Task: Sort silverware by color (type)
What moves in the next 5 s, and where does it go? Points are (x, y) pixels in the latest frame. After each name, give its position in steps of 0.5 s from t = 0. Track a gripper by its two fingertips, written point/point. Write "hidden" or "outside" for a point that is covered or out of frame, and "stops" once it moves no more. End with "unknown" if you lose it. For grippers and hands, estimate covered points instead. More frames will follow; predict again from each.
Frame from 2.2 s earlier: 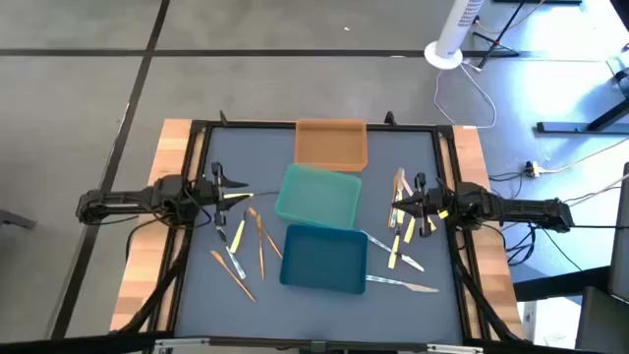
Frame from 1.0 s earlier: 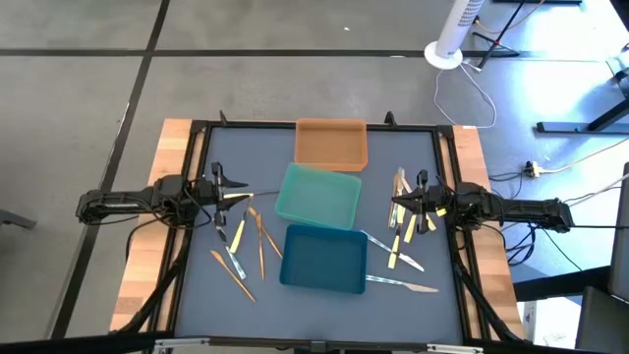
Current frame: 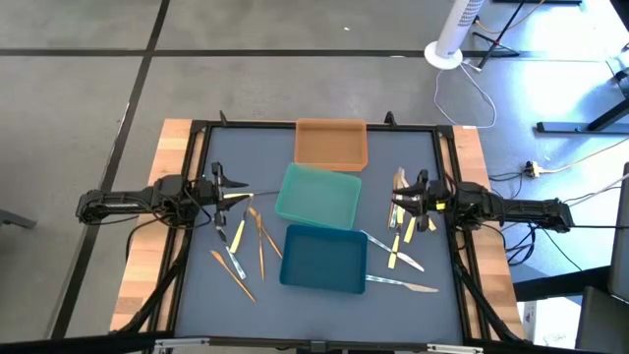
robot's right gripper: (392, 200)/(393, 191) (396, 198)/(396, 183) (403, 195)/(401, 179) (387, 208)/(385, 193) (382, 234)/(384, 219) (384, 250)/(388, 235) (387, 255)/(391, 240) (387, 258)/(391, 243) (387, 255)/(390, 246) stops

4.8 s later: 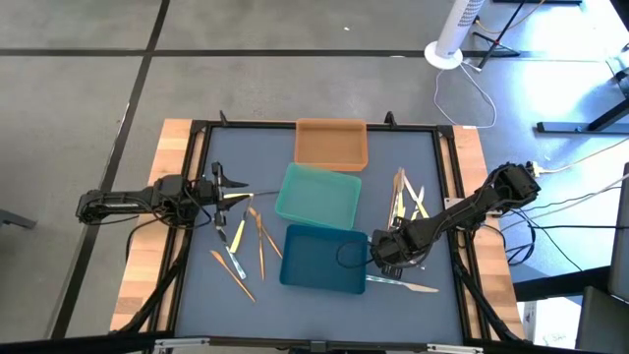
silver knife with patterned handle: (393, 252) (393, 251) (393, 249) (402, 243) (386, 226) (367, 201) (349, 167) (338, 143) (334, 142) (333, 148) (332, 153)
robot's right gripper: (388, 252)/(389, 249) (389, 250)/(389, 250) (390, 250)/(390, 249) (400, 243)/(400, 242) (385, 231)/(385, 231) (369, 206)/(369, 206) (345, 165)/(345, 165) (335, 141)/(335, 141) (333, 146)/(333, 145) (333, 154)/(333, 154) (332, 156)/(332, 156)

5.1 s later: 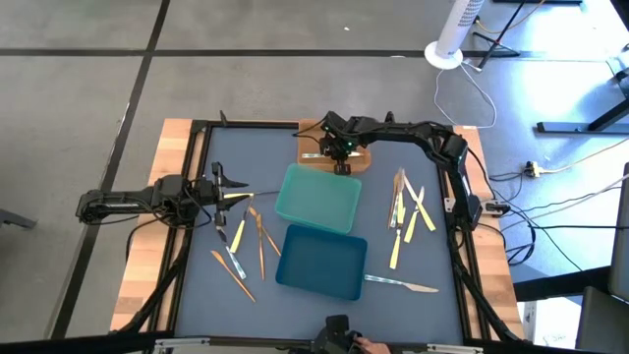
robot's right gripper: (332, 156)/(332, 156) (332, 155)/(332, 155) (332, 156)/(332, 154) (330, 156)/(329, 149) (338, 142)/(338, 134) (341, 133)/(342, 125) (341, 163)/(341, 154) (346, 186)/(345, 176) (358, 205)/(357, 194) (388, 242)/(389, 231) (390, 274)/(393, 264)

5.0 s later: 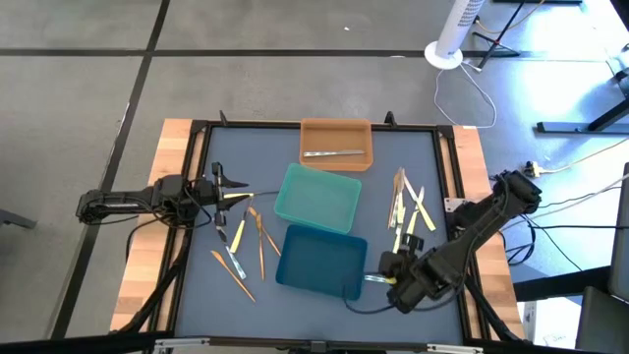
silver knife with patterned handle: (402, 284) (402, 284) (402, 284) (402, 284) (401, 283) (401, 283) (402, 287) (407, 287) (399, 265) (380, 231) (361, 188)
robot's right gripper: (390, 274)/(393, 264) (393, 282)/(395, 273) (392, 285)/(394, 276) (391, 286)/(392, 277) (392, 284)/(392, 278) (392, 281)/(392, 281) (395, 284)/(395, 284) (397, 285)/(397, 285) (395, 271)/(395, 271) (370, 228)/(370, 228) (353, 186)/(353, 186)

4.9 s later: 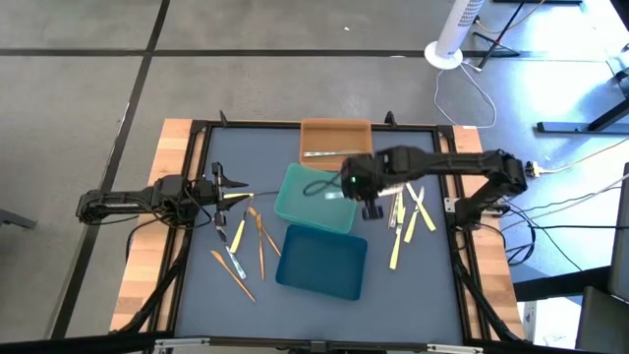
silver knife with patterned handle: (365, 193) (346, 167) (341, 156) (338, 152) (332, 152) (334, 155) stops
robot's left gripper: (248, 187)/(249, 196) (248, 186)/(249, 195) (248, 186)/(249, 194) (248, 186)/(249, 194) (248, 186)/(249, 194) (248, 186)/(249, 194) (248, 186)/(249, 194) (248, 185)/(249, 194) (246, 177)/(248, 186) (245, 172)/(247, 181) (248, 178)/(250, 186)
robot's right gripper: (355, 193)/(355, 193) (336, 166)/(336, 166) (335, 153)/(335, 153) (331, 152)/(331, 152) (325, 151)/(325, 151) (329, 155)/(329, 154) (329, 158)/(329, 158) (330, 159)/(330, 157) (330, 160)/(329, 155) (331, 149)/(331, 144) (343, 138)/(344, 132)

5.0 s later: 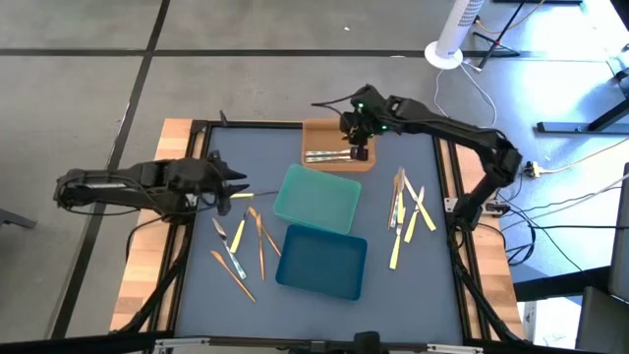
yellow-handled knife: (251, 194) (251, 194) (251, 194) (251, 194) (250, 194) (250, 193) (250, 190) (256, 184) (275, 183) (295, 183) (307, 206)
robot's left gripper: (248, 178)/(250, 186) (251, 182)/(253, 189) (250, 187)/(253, 193) (248, 192)/(250, 199) (247, 195)/(249, 201) (247, 196)/(248, 200) (247, 197)/(248, 198) (250, 183)/(251, 184) (275, 163)/(276, 165) (299, 186)/(299, 188) (303, 204)/(303, 206)
robot's right gripper: (343, 138)/(344, 132) (358, 156)/(358, 150) (371, 186)/(371, 179) (376, 193)/(376, 186) stops

